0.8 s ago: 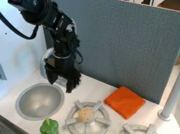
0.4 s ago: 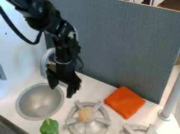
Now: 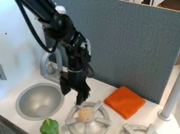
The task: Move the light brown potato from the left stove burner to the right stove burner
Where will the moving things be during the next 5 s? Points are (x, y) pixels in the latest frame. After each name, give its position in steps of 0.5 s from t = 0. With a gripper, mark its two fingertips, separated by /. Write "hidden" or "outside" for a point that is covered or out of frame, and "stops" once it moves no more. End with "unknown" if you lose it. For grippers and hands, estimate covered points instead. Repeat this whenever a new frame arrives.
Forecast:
light brown potato: (86, 115) (86, 115) (86, 115) (86, 115) (85, 116) (99, 107) (107, 102) hidden hidden hidden hidden
black robot gripper: (64, 95)/(78, 105) (68, 100)/(81, 111) (74, 107)/(86, 118) (77, 111)/(88, 122) (78, 114)/(87, 123) (92, 106)/(101, 114) (100, 102)/(109, 110) outside outside outside (125, 116)/(141, 130)

